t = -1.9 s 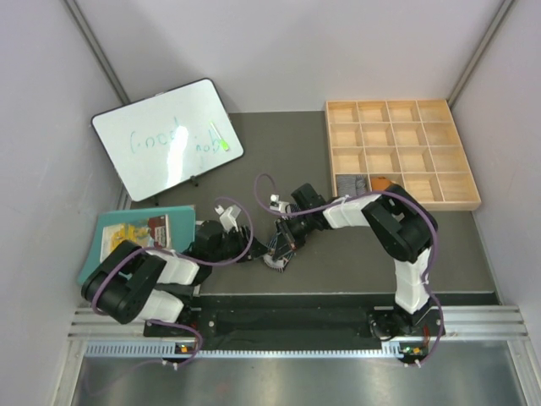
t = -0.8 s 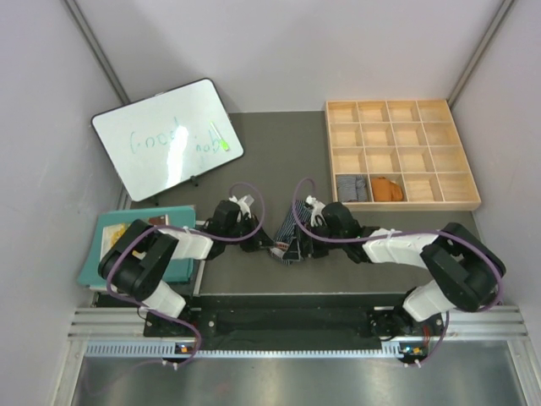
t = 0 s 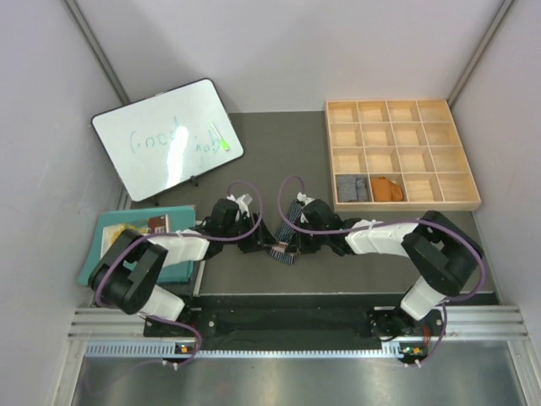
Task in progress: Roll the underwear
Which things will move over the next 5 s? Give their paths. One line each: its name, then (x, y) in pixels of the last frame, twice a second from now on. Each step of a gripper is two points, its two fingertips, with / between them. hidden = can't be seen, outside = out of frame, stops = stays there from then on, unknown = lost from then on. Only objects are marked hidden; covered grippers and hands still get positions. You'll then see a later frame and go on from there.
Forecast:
navy striped underwear: (292, 233) (292, 233) (292, 233) (288, 241) (285, 248) stops
robot's left gripper: (268, 247)/(278, 243) (266, 249)/(279, 246) (271, 247)/(277, 246) (274, 250)/(274, 250) (269, 265)/(269, 265) (268, 273)/(268, 273) (267, 274)/(267, 274) (258, 266)/(270, 261) (262, 246)/(272, 245) (270, 253)/(278, 254) (274, 260)/(279, 261)
robot's right gripper: (289, 251)/(289, 251) (289, 252)/(289, 252) (288, 252)/(288, 252) (290, 254)/(300, 253) (277, 275)/(288, 261) (271, 291)/(279, 275) (275, 282)/(276, 280) (275, 279)/(275, 279) (278, 273)/(278, 273) (284, 269)/(284, 269) (287, 267)/(287, 267)

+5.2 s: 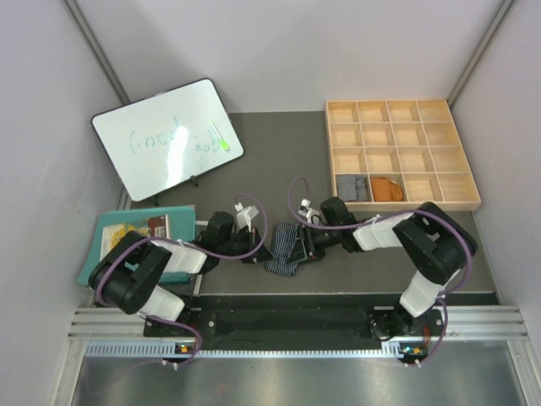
robot's left gripper: (276, 259)/(276, 259) (277, 256)/(277, 256) (274, 256)/(278, 255) (267, 256)/(278, 253) (275, 254)/(275, 254) (275, 256)/(275, 256) (272, 260)/(272, 260) (272, 259)/(272, 259) (256, 246)/(266, 244) (263, 255)/(272, 256) (274, 258)/(281, 260)
robot's right gripper: (287, 263)/(292, 263) (292, 261)/(305, 262) (297, 262)/(297, 262) (297, 262)/(297, 262) (298, 259)/(303, 260) (279, 265)/(292, 252) (280, 275)/(290, 258) (285, 266)/(288, 262) (286, 272)/(287, 271) stops

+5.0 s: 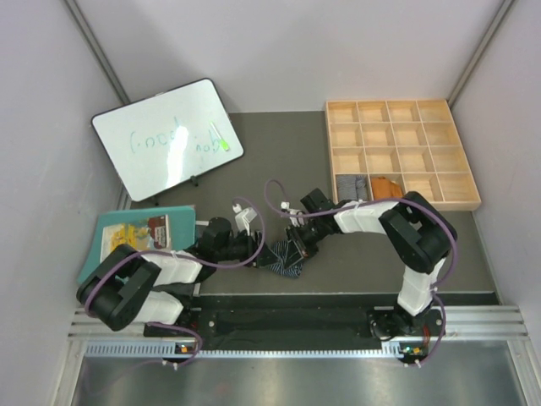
navy striped underwear: (287, 259) (289, 257) (292, 255) (289, 256) (287, 256) (284, 256) (285, 255) (287, 254) (288, 252) (312, 222) (342, 162)
robot's left gripper: (273, 258)/(281, 260) (281, 256)/(281, 256) (284, 253)/(284, 253) (284, 253)/(286, 253) (273, 252)/(284, 252) (267, 253)/(279, 254) (277, 251)/(277, 251) (278, 250)/(278, 250) (279, 250)/(279, 250) (252, 232)/(271, 229) (237, 208)/(258, 205)
robot's right gripper: (286, 268)/(287, 268) (288, 257)/(298, 256) (296, 264)/(311, 260) (301, 260)/(305, 259) (300, 260)/(300, 260) (295, 262)/(295, 262) (292, 256)/(304, 257) (291, 244)/(304, 241) (289, 253)/(291, 252) (316, 216)/(317, 216) (348, 163)/(348, 163)

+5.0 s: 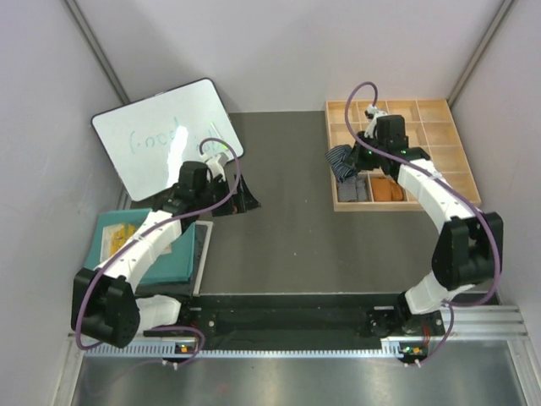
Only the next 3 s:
robot's left gripper: (238, 209)/(259, 205) (227, 210)/(250, 206) (224, 209)/(247, 206) (224, 209)/(246, 205) (223, 209)/(246, 205) (210, 198)/(234, 194) (184, 188)/(210, 181)
robot's right gripper: (347, 163)/(348, 163) (346, 153)/(346, 153) (348, 159)/(349, 159) (347, 166)/(347, 166) (341, 163)/(354, 167) (352, 145)/(375, 149) (372, 184)/(399, 184)

